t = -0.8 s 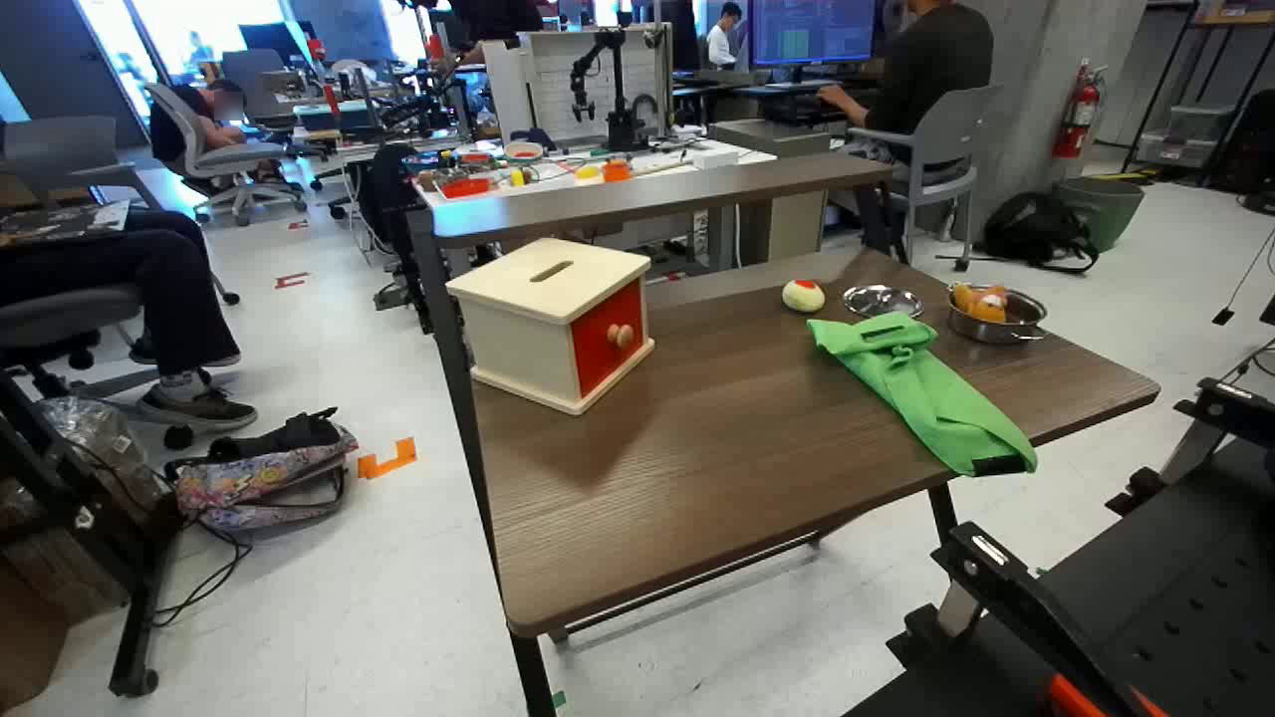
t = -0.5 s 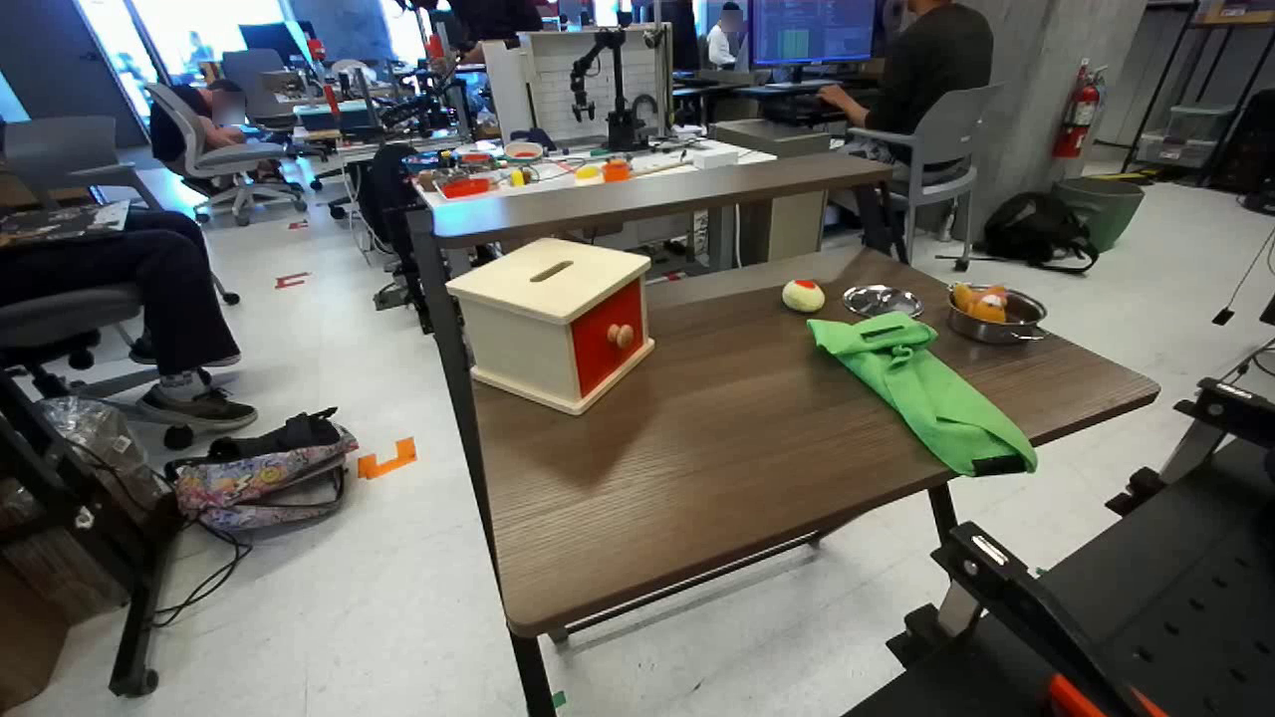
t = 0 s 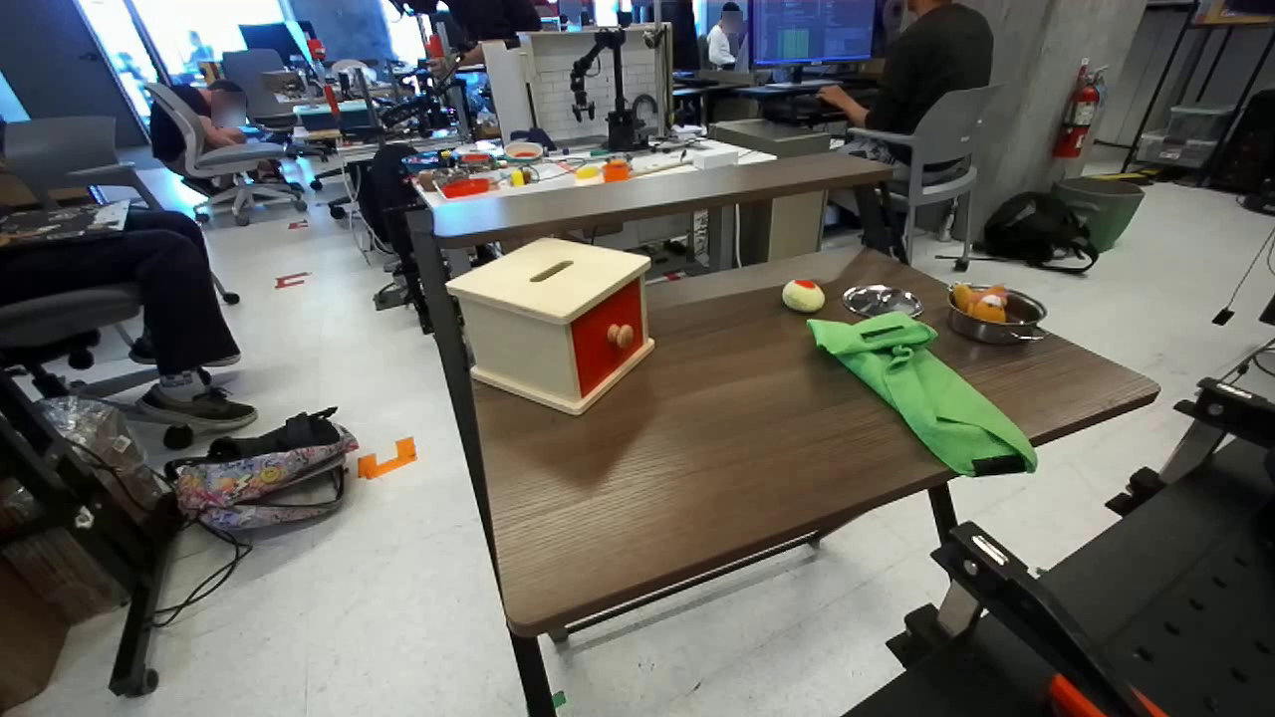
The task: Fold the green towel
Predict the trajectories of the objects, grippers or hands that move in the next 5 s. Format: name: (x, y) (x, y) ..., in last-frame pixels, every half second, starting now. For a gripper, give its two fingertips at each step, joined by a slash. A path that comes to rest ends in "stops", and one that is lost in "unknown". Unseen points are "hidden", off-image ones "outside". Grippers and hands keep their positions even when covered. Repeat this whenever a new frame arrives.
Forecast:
green towel: (926, 388) (926, 388) (926, 388) (926, 388) (926, 388) (926, 390) (938, 390) (947, 385) (926, 369) (900, 323) (892, 319)
gripper: (1251, 16)/outside (1156, 215)/(1032, 203) (1126, 249)/(1007, 240) (1145, 330)/(1024, 335) (1111, 382)/(997, 389) (1097, 426)/(990, 441) (1064, 439)/(1010, 447) (1065, 444)/(1056, 445) (1020, 407)/(1013, 408) (966, 296)/(958, 296) (939, 285)/(932, 285)

